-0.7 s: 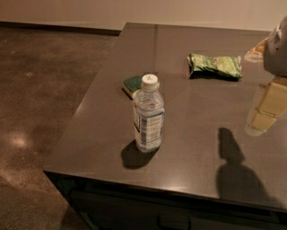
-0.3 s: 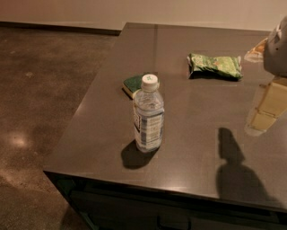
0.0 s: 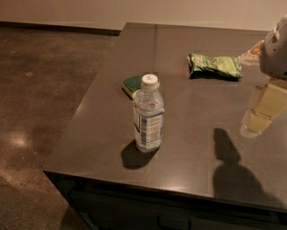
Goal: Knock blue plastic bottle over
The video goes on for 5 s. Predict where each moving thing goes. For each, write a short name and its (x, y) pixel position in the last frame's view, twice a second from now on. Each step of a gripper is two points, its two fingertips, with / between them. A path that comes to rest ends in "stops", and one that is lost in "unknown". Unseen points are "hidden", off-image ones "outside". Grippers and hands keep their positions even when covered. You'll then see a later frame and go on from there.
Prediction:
clear plastic bottle with blue label: (149, 115) (149, 115) (149, 115) (149, 115) (149, 115) (149, 115) (148, 114) (150, 107) (159, 89) (176, 74) (192, 70)
robot gripper: (246, 134)/(240, 60) (225, 139)/(221, 68) (199, 142)/(201, 73) (175, 142)/(183, 76) (158, 142)/(170, 80) (147, 138)/(161, 84) (139, 129)/(153, 91) (140, 116)/(152, 88) (151, 98)/(159, 71) (167, 84)/(172, 61) (183, 81)/(187, 57)

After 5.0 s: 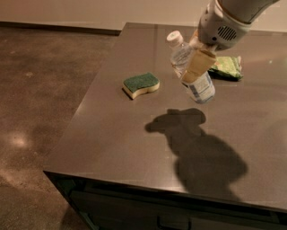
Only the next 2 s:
clear plastic bottle with blue label: (192, 70) (200, 77) (209, 84) (210, 89) (211, 93)
robot gripper: (183, 81)/(187, 57) (193, 87)/(195, 65) (202, 94)/(203, 73) (204, 100)/(205, 78) (206, 106)/(206, 78)

